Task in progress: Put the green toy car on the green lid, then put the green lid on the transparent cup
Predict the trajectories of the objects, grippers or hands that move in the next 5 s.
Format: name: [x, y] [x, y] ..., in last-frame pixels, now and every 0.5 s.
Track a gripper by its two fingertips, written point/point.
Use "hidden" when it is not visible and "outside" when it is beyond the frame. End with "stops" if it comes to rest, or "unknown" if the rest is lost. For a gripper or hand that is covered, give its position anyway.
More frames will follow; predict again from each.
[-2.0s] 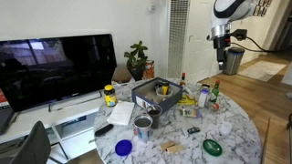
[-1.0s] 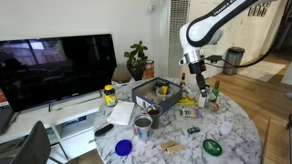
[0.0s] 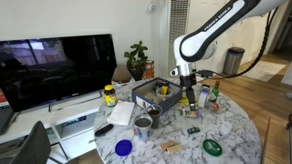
green toy car: [193, 130] [193, 130] [193, 130] [193, 130] [193, 130] [193, 130] [193, 131] [193, 132] [195, 133] [200, 137] [208, 141]
gripper: [192, 105]/[194, 110] [188, 116]/[191, 124] [188, 120]/[192, 129] [191, 125]/[195, 135] [192, 126]/[197, 137] [194, 126]/[200, 137] [195, 127]/[199, 136] [194, 130]/[196, 134] [195, 131]/[196, 135] [202, 134]/[204, 138] [209, 139]/[212, 143]

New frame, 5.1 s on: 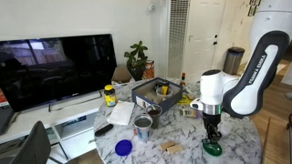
gripper: [210, 139]/[212, 143] [211, 142]/[214, 146] [211, 142]/[215, 149] [210, 136]/[217, 149] [209, 134]/[214, 144] [208, 134]/[211, 143] [207, 133]/[210, 142] [207, 132]/[209, 140] [206, 132]/[209, 140] [209, 132]/[213, 141] [213, 134]/[216, 142]

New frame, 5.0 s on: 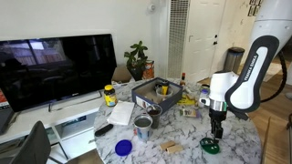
green toy car: [209, 142] [209, 142] [209, 142] [209, 143] [210, 145] [210, 146] [212, 146] [212, 143] [209, 135] [205, 126] [194, 115]
green lid: [209, 146] [209, 146] [209, 146] [210, 146] [212, 148] [212, 148] [213, 148] [213, 145] [210, 137] [206, 129] [195, 117]
gripper: [213, 134]/[216, 142] [214, 137]/[217, 144] [215, 139]/[217, 145] [216, 141]/[217, 144] [215, 140]/[216, 145] [214, 140]/[215, 145] [214, 141]/[214, 142] [215, 141]/[215, 142] [216, 136]/[216, 136] [212, 127]/[212, 127] [199, 112]/[198, 113]

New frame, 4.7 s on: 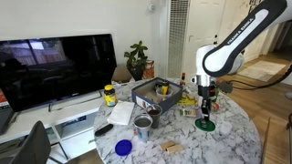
green toy car: [203, 123] [185, 110] [174, 109] [170, 108] [165, 106] [159, 104] [156, 102] [155, 102] [153, 102] stops
green lid: [205, 125] [187, 112] [176, 111] [172, 110] [166, 108] [161, 106] [158, 105] [156, 105] [155, 105] stops
gripper: [207, 120]/[207, 121] [190, 108]/[190, 108] [178, 108]/[177, 109] [177, 107]/[177, 108] [172, 103]/[171, 104] [168, 104]/[167, 104] [166, 103]/[165, 103] [164, 103]/[163, 103] [163, 104]/[162, 104] [165, 103]/[158, 104] [168, 99]/[155, 101]

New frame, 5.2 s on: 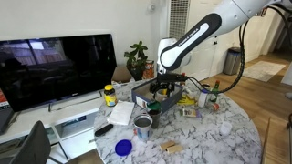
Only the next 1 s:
gripper: [168, 97]/[155, 98] [168, 83]/[156, 86] [172, 68]/[162, 72]

